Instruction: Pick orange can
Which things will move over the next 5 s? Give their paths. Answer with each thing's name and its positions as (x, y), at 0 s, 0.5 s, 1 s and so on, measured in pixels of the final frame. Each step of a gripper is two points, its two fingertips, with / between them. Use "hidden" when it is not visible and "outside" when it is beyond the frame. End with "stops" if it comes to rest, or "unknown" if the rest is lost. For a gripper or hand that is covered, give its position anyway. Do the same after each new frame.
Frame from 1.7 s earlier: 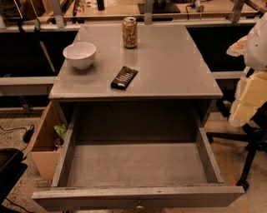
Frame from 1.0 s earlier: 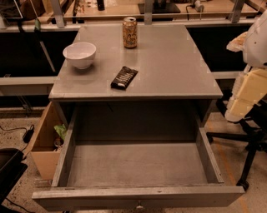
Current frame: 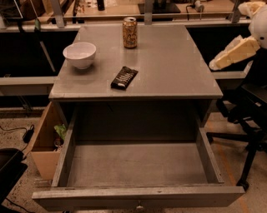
robot gripper: (212, 66)/(239, 7) (207, 53)/(238, 2) (197, 43)/(227, 2) (185, 36)/(211, 4) (173, 29)/(196, 6) (155, 24)/(174, 10) (136, 25)/(154, 12) (124, 26)/(141, 15) (117, 29)/(133, 19) (113, 34)/(129, 22) (115, 34)/(125, 24)

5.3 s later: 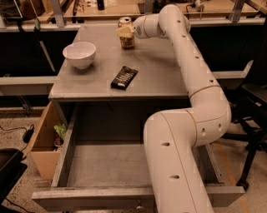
orange can: (126, 33) (125, 33) (133, 27) (147, 18) (160, 9) hidden hidden (188, 14) (186, 57) (184, 100) (177, 116)
robot gripper: (117, 32)/(123, 25) (116, 32)/(121, 25) (124, 26)/(129, 19) (137, 16)/(142, 10) (149, 7)/(155, 0) outside outside outside outside (172, 116)/(183, 102) (165, 119)/(176, 105)

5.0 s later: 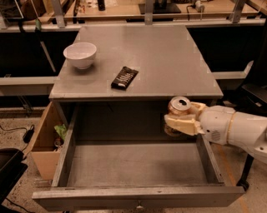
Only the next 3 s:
orange can: (177, 116) (156, 128) (138, 135) (130, 143) (126, 147) (125, 148) (123, 150)
robot gripper: (165, 119)/(176, 105) (145, 131)/(154, 116) (129, 140)/(136, 123) (122, 149)/(129, 130) (119, 154)/(125, 132) (119, 157)/(124, 132) (118, 160)/(123, 132)

